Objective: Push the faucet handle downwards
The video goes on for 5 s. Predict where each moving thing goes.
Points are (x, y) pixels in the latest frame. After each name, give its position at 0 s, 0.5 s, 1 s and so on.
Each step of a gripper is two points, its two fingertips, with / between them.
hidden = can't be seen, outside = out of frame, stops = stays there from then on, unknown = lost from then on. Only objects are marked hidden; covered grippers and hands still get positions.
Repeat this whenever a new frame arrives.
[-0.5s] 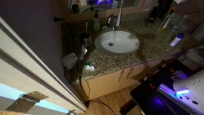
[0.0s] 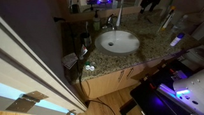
gripper: (150, 11)/(142, 13) (142, 3)/(133, 4) (133, 13)/(124, 13) (129, 14)/(120, 14) (123, 17)/(114, 16) (120, 17)/(111, 16) (118, 17)/(113, 17) (115, 18)/(114, 18) (119, 18)/(115, 18) (121, 15)/(113, 14) (121, 15)/(112, 14)

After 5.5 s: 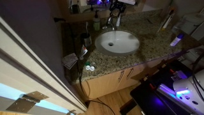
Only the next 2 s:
gripper: (118, 16)/(110, 15) (114, 17)/(111, 17) (114, 18)/(112, 18) (114, 22)/(112, 23) (118, 26)/(114, 26)

